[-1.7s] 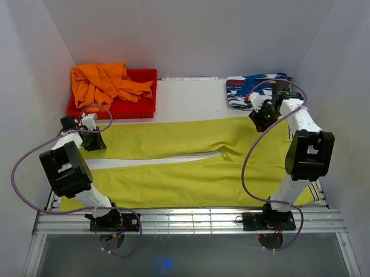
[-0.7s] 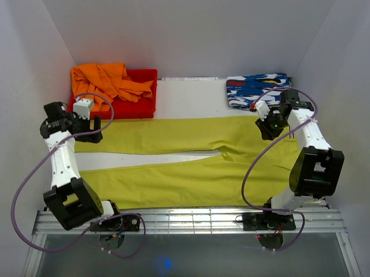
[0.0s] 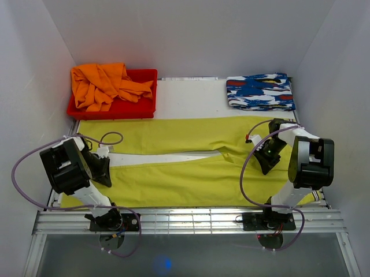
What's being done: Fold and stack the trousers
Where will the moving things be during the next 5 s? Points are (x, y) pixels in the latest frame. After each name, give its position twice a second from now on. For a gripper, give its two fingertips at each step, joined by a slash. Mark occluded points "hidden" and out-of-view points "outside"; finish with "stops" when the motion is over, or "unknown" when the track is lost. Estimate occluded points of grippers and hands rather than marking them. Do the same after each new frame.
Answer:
red plastic bin: (113, 95) (113, 95) (113, 95) (113, 95) (113, 95) (113, 95) (113, 95) (113, 95) (111, 99) stops
crumpled orange garment: (106, 85) (106, 85) (106, 85) (106, 85) (106, 85) (106, 85) (106, 85) (106, 85) (104, 90) stops
robot's left gripper: (110, 185)/(111, 185) (106, 161)/(108, 160) (111, 127)/(116, 127) (115, 137)/(117, 137) (107, 124)/(120, 126) (106, 110)/(119, 111) (103, 109)/(116, 109) (94, 103)/(102, 104) (84, 113)/(92, 114) (75, 120)/(83, 119) (99, 131)/(107, 132)
robot's right gripper: (264, 173)/(265, 173) (260, 155)/(264, 153) (254, 122)/(256, 121) (257, 141)/(258, 140) (274, 113)/(283, 103) (281, 122)/(290, 116) (279, 123)/(280, 123) (280, 123)/(280, 123) (281, 119)/(282, 118) (280, 123)/(281, 122) (281, 123)/(281, 122)

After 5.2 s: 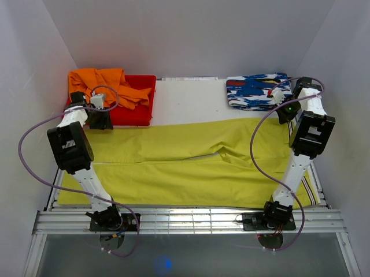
yellow trousers: (191, 165) (191, 165) (191, 165) (191, 166) (191, 166) (191, 166) (191, 165) (191, 159) (190, 175) stops
red plastic bin: (110, 100) (113, 95) (114, 92) stops
crumpled orange garment: (103, 92) (106, 87) (107, 84) stops
robot's left gripper: (105, 128)/(114, 128) (106, 118)/(116, 118) (76, 116)/(86, 115) (85, 124)/(93, 124) (84, 130)/(91, 133) (87, 132)/(87, 132) (87, 124)/(87, 124) (79, 118)/(79, 118) (71, 155)/(71, 155) (75, 169)/(75, 169) (62, 166)/(62, 166)
robot's right gripper: (281, 123)/(281, 123) (281, 123)/(281, 122) (281, 124)/(281, 124) (281, 125)/(282, 125) (282, 126)/(282, 125) (282, 125)/(282, 125) (283, 122)/(283, 121) (290, 112)/(291, 112) (298, 152)/(298, 152) (300, 154)/(300, 153) (304, 160)/(305, 159)

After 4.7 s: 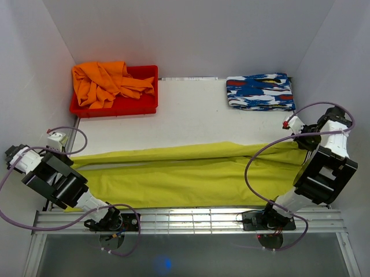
yellow trousers: (190, 177) (192, 176) (194, 175) (194, 169) (193, 162) (193, 156) stops
robot's left gripper: (72, 162)/(72, 162) (69, 184)/(69, 184) (81, 192)/(81, 192) (80, 155)/(80, 155) (68, 131)/(68, 131) (69, 159)/(80, 162) (61, 141)/(73, 146) (87, 152)/(95, 157) (140, 153)/(142, 162) (179, 157)/(180, 165) (193, 165)/(193, 173)
robot's right gripper: (301, 148)/(301, 147) (304, 170)/(305, 169) (300, 168)/(300, 168) (291, 141)/(291, 140) (299, 130)/(299, 130) (304, 155)/(311, 138) (307, 157)/(311, 143) (292, 163)/(297, 154) (276, 169)/(279, 160) (281, 174)/(283, 162) (293, 173)/(295, 161)

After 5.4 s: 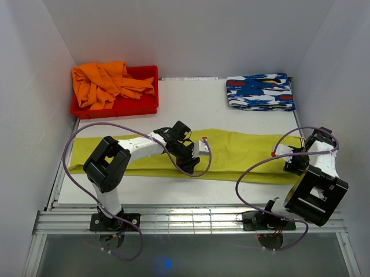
yellow trousers: (193, 156) (193, 155) (193, 156) (193, 158) (193, 158) (193, 158) (201, 157) (208, 155) stops
robot's left gripper: (193, 166)/(193, 174) (195, 168)/(195, 168) (195, 166)/(195, 166) (190, 176)/(190, 176) (195, 166)/(195, 166) (189, 177)/(189, 177) (188, 161)/(190, 170) (107, 129)/(117, 135) (80, 166)/(88, 173) (84, 175)/(87, 180) (68, 146)/(74, 150)
robot's right gripper: (300, 175)/(302, 163) (302, 166)/(302, 166) (306, 157)/(306, 157) (298, 179)/(298, 179) (305, 154)/(305, 154) (297, 177)/(297, 177) (310, 162)/(311, 159) (277, 145)/(279, 131) (237, 163)/(237, 154) (231, 167)/(231, 159) (229, 163)/(230, 158)

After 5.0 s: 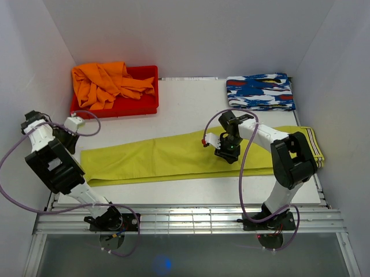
robot's left gripper: (69, 149)/(75, 153) (77, 152)/(85, 153) (88, 156)/(88, 156) (80, 153)/(93, 153) (81, 167)/(93, 160) (81, 181)/(89, 168) (83, 182)/(91, 169) (84, 179)/(89, 165) stops
robot's right gripper: (230, 163)/(230, 158) (227, 160)/(228, 157) (226, 161)/(226, 158) (208, 171)/(208, 166) (208, 173)/(208, 169) (207, 172)/(207, 169) (207, 171)/(207, 168) (204, 170)/(204, 167) (201, 168)/(201, 168) (202, 166)/(202, 166) (203, 173)/(203, 173)

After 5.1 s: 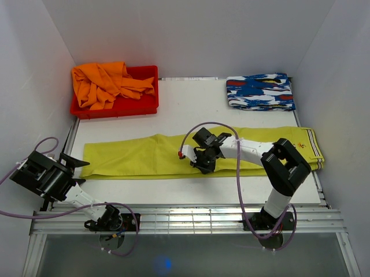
yellow trousers: (208, 154) (208, 154) (208, 154) (208, 154) (208, 155) (208, 157) (207, 159) (207, 159) (206, 159) (205, 157) (202, 150)
robot's left gripper: (84, 180)/(89, 164) (80, 180)/(87, 167) (81, 177)/(87, 163) (85, 178)/(89, 163) (85, 178)/(88, 163) (85, 178)/(88, 163) (76, 177)/(82, 163) (82, 177)/(86, 169) (78, 174)/(78, 174) (70, 179)/(82, 168) (96, 161)/(109, 154)
robot's right gripper: (203, 173)/(203, 173) (202, 172)/(202, 172) (202, 172)/(202, 172) (202, 172)/(202, 172) (202, 170)/(202, 170) (201, 178)/(201, 178) (202, 178)/(202, 178) (201, 178)/(201, 178) (201, 178)/(201, 178) (201, 178)/(201, 178) (185, 165)/(188, 161)

